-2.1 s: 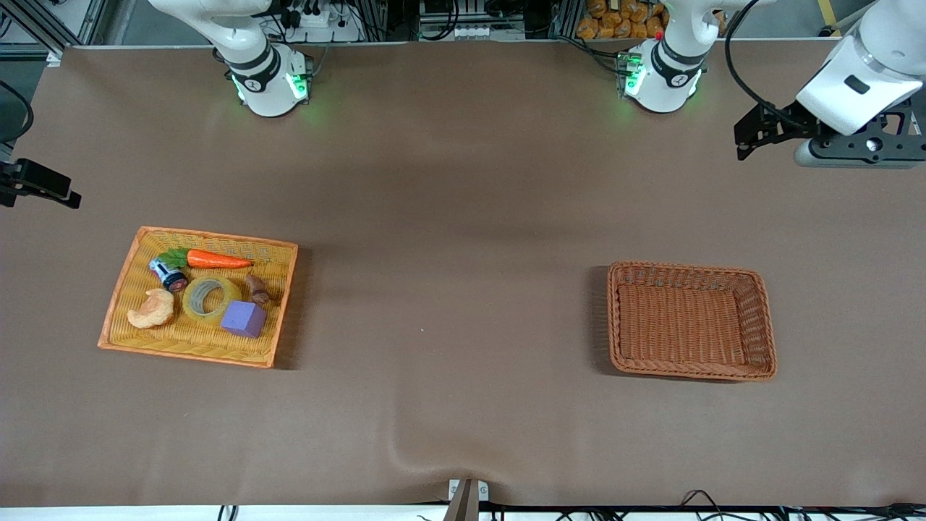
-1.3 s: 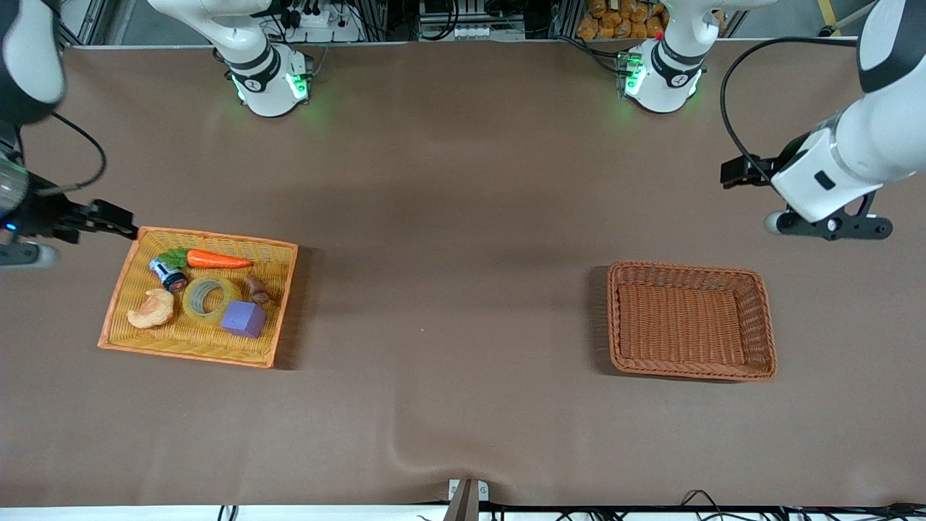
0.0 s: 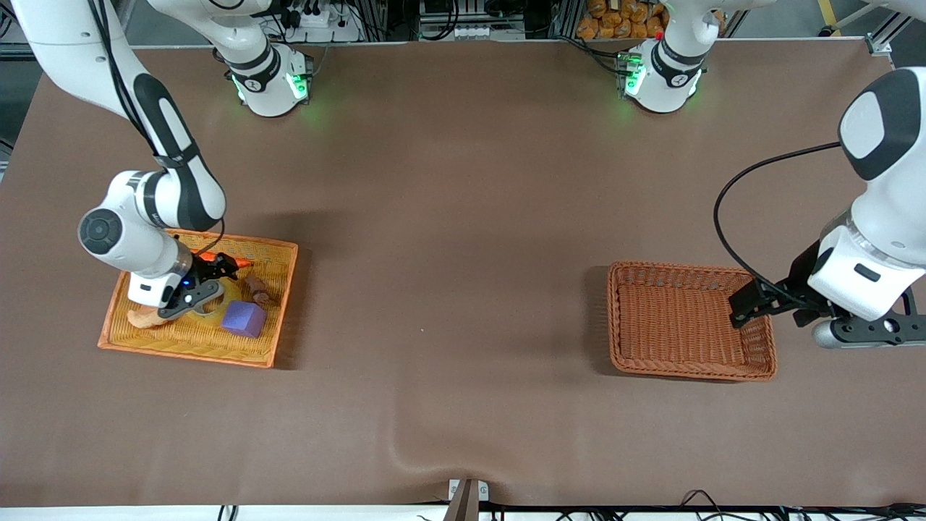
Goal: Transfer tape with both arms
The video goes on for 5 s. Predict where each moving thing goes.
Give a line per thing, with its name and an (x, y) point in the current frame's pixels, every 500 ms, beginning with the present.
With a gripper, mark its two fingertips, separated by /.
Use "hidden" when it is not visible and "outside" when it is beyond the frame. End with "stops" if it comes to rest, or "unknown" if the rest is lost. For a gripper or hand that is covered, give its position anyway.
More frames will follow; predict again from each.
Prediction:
yellow tape roll: (211, 300) (208, 300) (206, 301) (272, 296) (442, 283) (464, 291) stops
robot's left gripper: (735, 324)/(793, 322) (748, 356)/(805, 351) (743, 403)/(797, 394) (734, 439)/(755, 405) (695, 438)/(714, 403) (651, 373)/(691, 350) (633, 339)/(680, 324) (552, 293)/(599, 288) (497, 294)/(538, 288) (464, 288)/(502, 283) (472, 290)/(495, 285)
robot's right gripper: (199, 293)/(231, 276) (219, 290)/(228, 285) (197, 283)/(206, 278) (270, 286)/(280, 281) (451, 273)/(461, 271) (477, 288)/(486, 287) (468, 294)/(498, 295) (346, 294)/(394, 292) (162, 231)/(213, 237) (41, 201)/(97, 202) (7, 182)/(68, 178)

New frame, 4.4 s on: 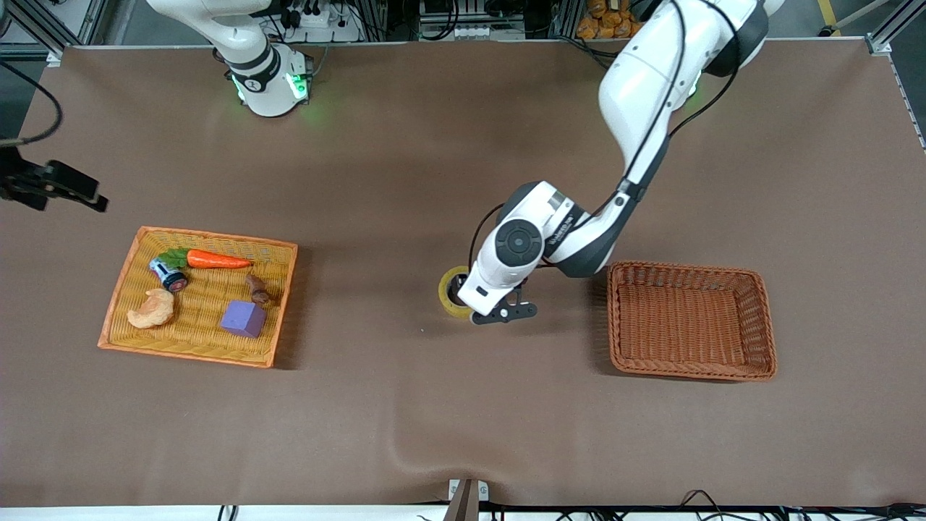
yellow tape roll: (463, 292) (463, 293) (462, 301) (500, 313) (564, 316) (616, 313) (667, 310) (684, 310) (684, 312) (692, 309) (694, 308)
robot's left gripper: (465, 288)/(503, 283) (471, 290)/(496, 285) (477, 294)/(486, 291) (501, 304)/(511, 300) (624, 316)/(633, 311) (710, 313)/(720, 308) (700, 301)/(711, 298) (709, 303)/(719, 300) (698, 307)/(728, 298) (694, 313)/(739, 299) (720, 323)/(762, 304)
robot's right gripper: (47, 204)/(103, 206) (13, 186)/(72, 182) (14, 182)/(77, 178) (22, 178)/(84, 176) (22, 173)/(83, 173) (30, 172)/(87, 173) (29, 172)/(86, 173) (34, 173)/(89, 173) (34, 173)/(90, 173) (34, 173)/(89, 173) (25, 172)/(82, 173)

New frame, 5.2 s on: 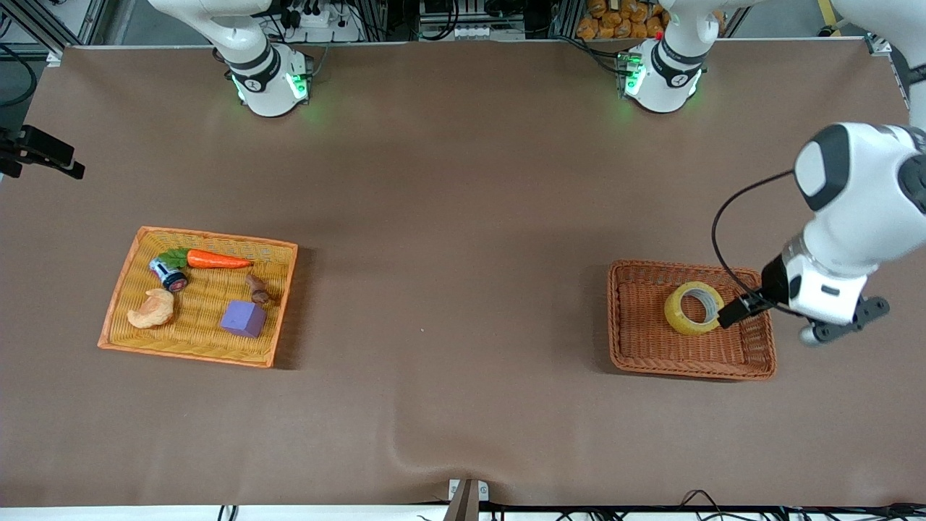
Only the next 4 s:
robot's left gripper: (723, 323)/(763, 305) (723, 288)/(770, 280) (759, 213)/(818, 213) (774, 196)/(833, 209) (771, 179)/(833, 192) (781, 163)/(846, 175) (776, 165)/(840, 172) (784, 164)/(849, 169) (791, 163)/(856, 166)

